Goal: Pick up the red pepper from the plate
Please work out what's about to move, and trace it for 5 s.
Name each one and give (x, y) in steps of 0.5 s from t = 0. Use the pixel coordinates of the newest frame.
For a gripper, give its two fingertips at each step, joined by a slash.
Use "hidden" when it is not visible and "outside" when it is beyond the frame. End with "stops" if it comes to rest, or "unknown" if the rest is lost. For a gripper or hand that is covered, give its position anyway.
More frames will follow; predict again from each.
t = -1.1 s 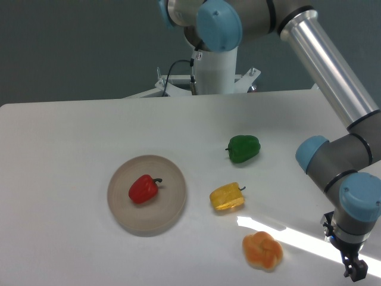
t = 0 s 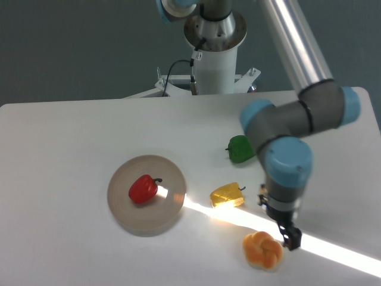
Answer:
red bell pepper: (143, 189) (143, 189) (143, 189) (143, 189) (143, 189) (143, 189) (143, 189) (143, 189) (142, 189) (151, 191) (188, 195)
robot gripper: (294, 247)/(277, 227) (233, 216)/(216, 196) (188, 194)/(171, 175) (168, 190)/(150, 173) (159, 193)/(143, 175) (154, 194)/(138, 177) (153, 196)/(138, 180) (153, 198)/(141, 184) (152, 199)/(140, 184) (161, 201)/(149, 186) (199, 208)/(187, 192)

